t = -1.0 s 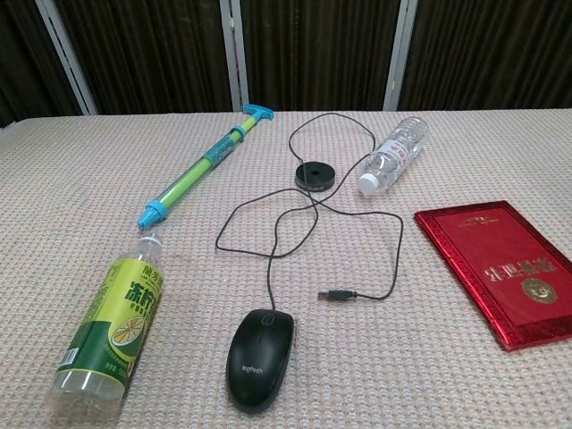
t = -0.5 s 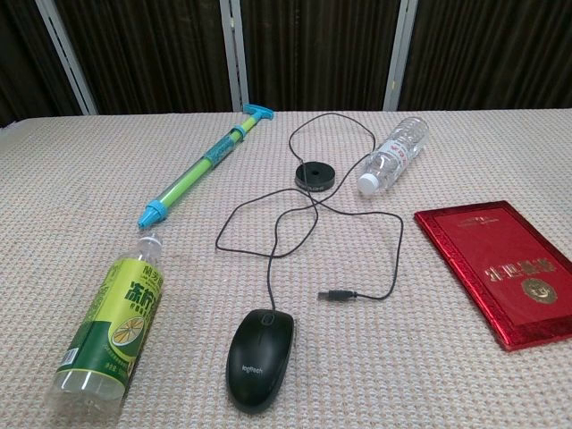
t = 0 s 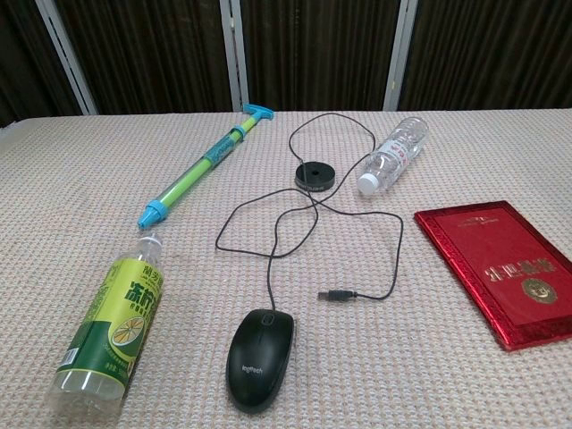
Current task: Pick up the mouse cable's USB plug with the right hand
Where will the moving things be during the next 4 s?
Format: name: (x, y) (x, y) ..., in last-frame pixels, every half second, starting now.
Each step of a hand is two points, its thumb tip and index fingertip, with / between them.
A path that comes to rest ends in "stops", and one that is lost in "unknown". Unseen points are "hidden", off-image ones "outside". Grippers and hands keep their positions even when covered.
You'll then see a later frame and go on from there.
black USB plug of the mouse cable: (337, 295) (337, 295) (337, 295) (337, 295) (337, 295) (338, 293) (338, 292) (326, 281) (339, 193)
right robot hand: outside outside outside (355, 290)/(353, 256) (335, 304)/(336, 269) (343, 308)/(348, 281) (341, 301)/(348, 284) (330, 288)/(338, 276) (342, 203)/(351, 193)

